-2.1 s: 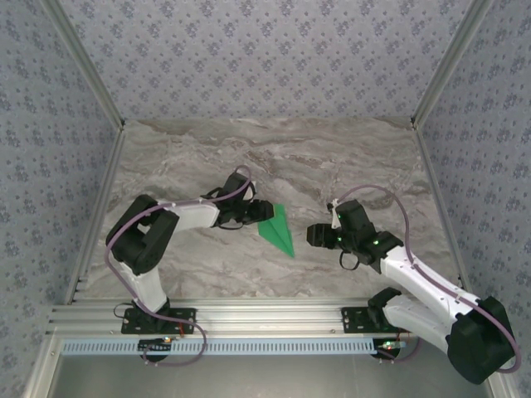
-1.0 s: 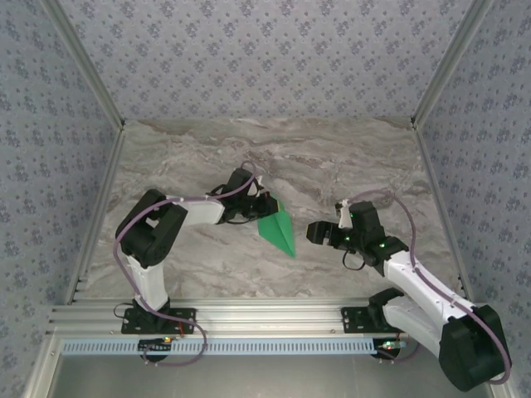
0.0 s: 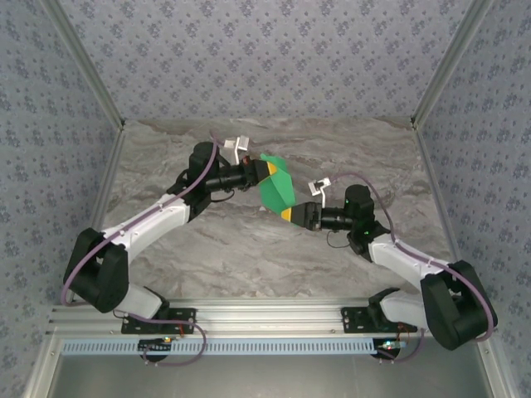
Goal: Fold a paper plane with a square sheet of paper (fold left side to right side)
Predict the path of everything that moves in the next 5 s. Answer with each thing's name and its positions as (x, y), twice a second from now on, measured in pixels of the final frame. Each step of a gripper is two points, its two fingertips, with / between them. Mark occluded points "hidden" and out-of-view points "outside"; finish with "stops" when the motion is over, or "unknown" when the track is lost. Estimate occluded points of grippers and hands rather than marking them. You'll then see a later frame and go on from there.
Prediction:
green folded paper: (277, 187) (277, 189) (275, 192) (280, 192) (283, 203) (284, 220) (281, 228) (279, 235) (279, 235) (277, 234) (275, 233)
robot's left gripper: (275, 170)/(275, 170) (275, 171)/(275, 171) (273, 174)/(273, 174) (255, 181)/(263, 177) (202, 193)/(218, 189) (187, 202)/(204, 196) (195, 211)/(213, 205) (241, 224)/(255, 219) (265, 225)/(275, 221) (264, 220)/(264, 220) (266, 218)/(266, 218)
robot's right gripper: (281, 215)/(285, 218) (281, 212)/(282, 214) (282, 214)/(283, 215) (285, 217)/(285, 217) (298, 222)/(298, 222) (295, 232)/(295, 232) (276, 260)/(286, 240) (288, 233)/(312, 225) (294, 231)/(313, 230) (288, 230)/(301, 229) (284, 227)/(291, 227)

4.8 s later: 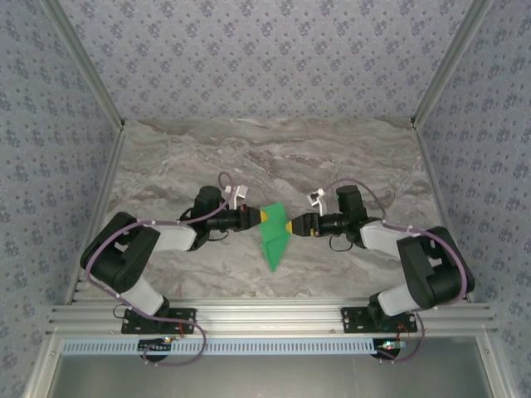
green folded paper: (275, 233) (275, 233) (275, 236) (276, 238) (274, 238) (272, 238) (269, 238) (270, 238) (272, 237) (280, 236) (290, 234)
robot's left gripper: (266, 217)/(266, 217) (266, 218)/(266, 218) (267, 220)/(267, 220) (245, 220)/(257, 218) (254, 248)/(268, 254) (265, 251)/(281, 257) (265, 251)/(280, 256) (265, 256)/(276, 260) (269, 257)/(275, 259) (279, 250)/(280, 250) (280, 253)/(280, 253)
robot's right gripper: (286, 227)/(295, 227) (281, 228)/(286, 228) (282, 231)/(283, 231) (287, 234)/(287, 234) (279, 229)/(279, 229) (277, 234)/(277, 234) (278, 235)/(278, 235) (278, 235)/(279, 235) (279, 234)/(280, 234) (285, 221)/(295, 226) (305, 215)/(320, 225)

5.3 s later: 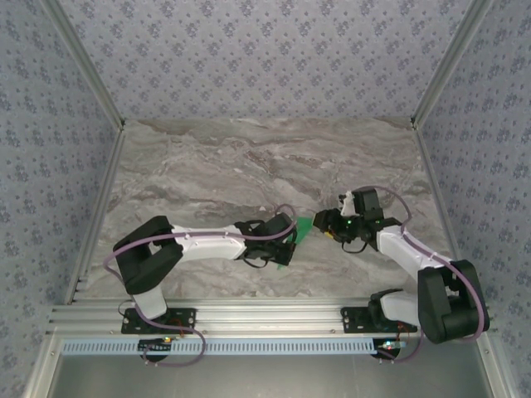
robot's left gripper: (288, 254)/(288, 254) (296, 248)/(296, 248) (297, 250)/(297, 250) (298, 250)/(298, 250) (296, 247)/(296, 247) (295, 249)/(295, 249) (293, 248)/(293, 248) (291, 248)/(295, 248) (295, 245)/(296, 245) stops
robot's right gripper: (312, 223)/(320, 229) (306, 217)/(318, 228) (302, 210)/(316, 224) (299, 207)/(314, 222) (296, 210)/(313, 224) (296, 210)/(313, 224) (295, 211)/(314, 224) (295, 211)/(313, 224) (298, 211)/(314, 223) (303, 214)/(315, 224) (303, 214)/(314, 225)

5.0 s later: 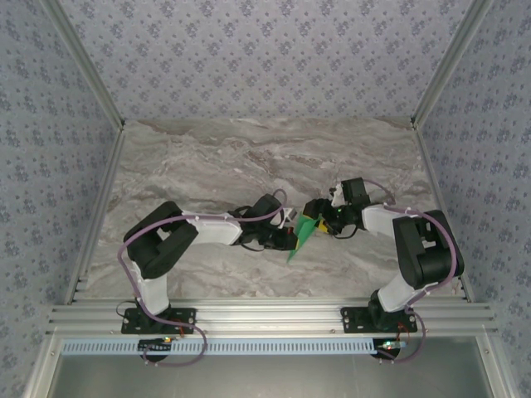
robot's right gripper: (303, 214)/(314, 225) (302, 216)/(314, 225) (302, 216)/(315, 226) (303, 208)/(318, 219) (304, 221)/(311, 226) (294, 220)/(300, 223) (298, 220)/(304, 223) (301, 217)/(310, 222) (308, 211)/(321, 221) (302, 212)/(316, 224) (301, 212)/(316, 224)

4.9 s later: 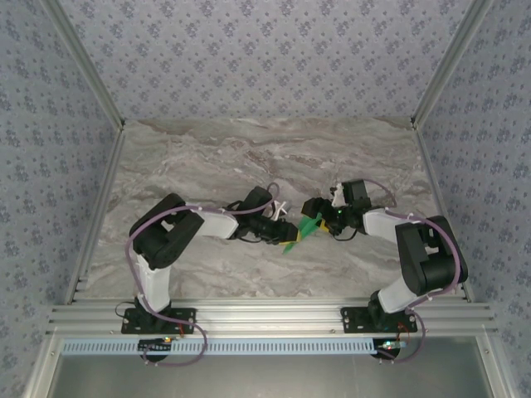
green folded paper: (303, 229) (301, 226) (298, 223) (277, 225) (283, 225) (282, 224) (282, 226) (282, 226) (283, 226) stops
robot's left gripper: (295, 241)/(299, 240) (290, 235)/(298, 235) (264, 231)/(273, 231) (254, 232)/(264, 232) (252, 236)/(262, 237) (261, 240)/(273, 244) (283, 232)/(299, 238) (284, 229)/(300, 235) (288, 231)/(294, 233) (290, 232)/(291, 232) (282, 232)/(295, 237)
robot's right gripper: (301, 212)/(316, 224) (303, 217)/(315, 225) (300, 220)/(301, 221) (273, 218)/(277, 218) (280, 211)/(288, 214) (285, 212)/(286, 212) (286, 214)/(286, 214) (286, 214)/(286, 214) (286, 214)/(287, 214) (284, 213)/(288, 215) (284, 208)/(288, 210)

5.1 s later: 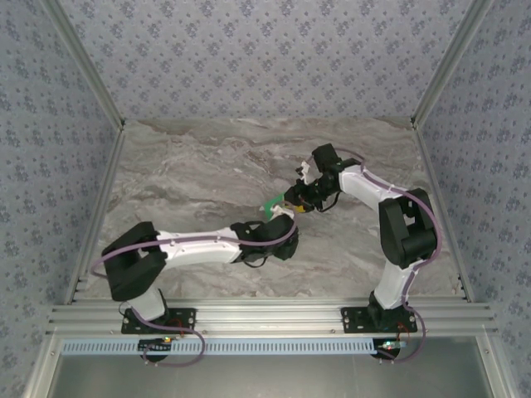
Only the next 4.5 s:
green folded paper: (282, 221) (280, 221) (280, 224) (280, 228) (281, 228) (281, 228) (281, 228) hidden hidden (300, 234)
robot's left gripper: (275, 236)/(291, 242) (258, 234)/(277, 242) (259, 235)/(279, 243) (277, 232)/(299, 240) (277, 232)/(294, 237) (281, 234)/(288, 236) (284, 235)/(285, 236) (287, 237)/(288, 237) (291, 236)/(292, 236) (293, 240)/(294, 240)
robot's right gripper: (283, 206)/(288, 209) (282, 201)/(287, 204) (286, 206)/(286, 206) (285, 210)/(285, 210) (285, 210)/(285, 210) (284, 210)/(284, 210) (282, 209)/(285, 210) (301, 191)/(309, 196) (311, 216)/(312, 216) (301, 222)/(301, 222)

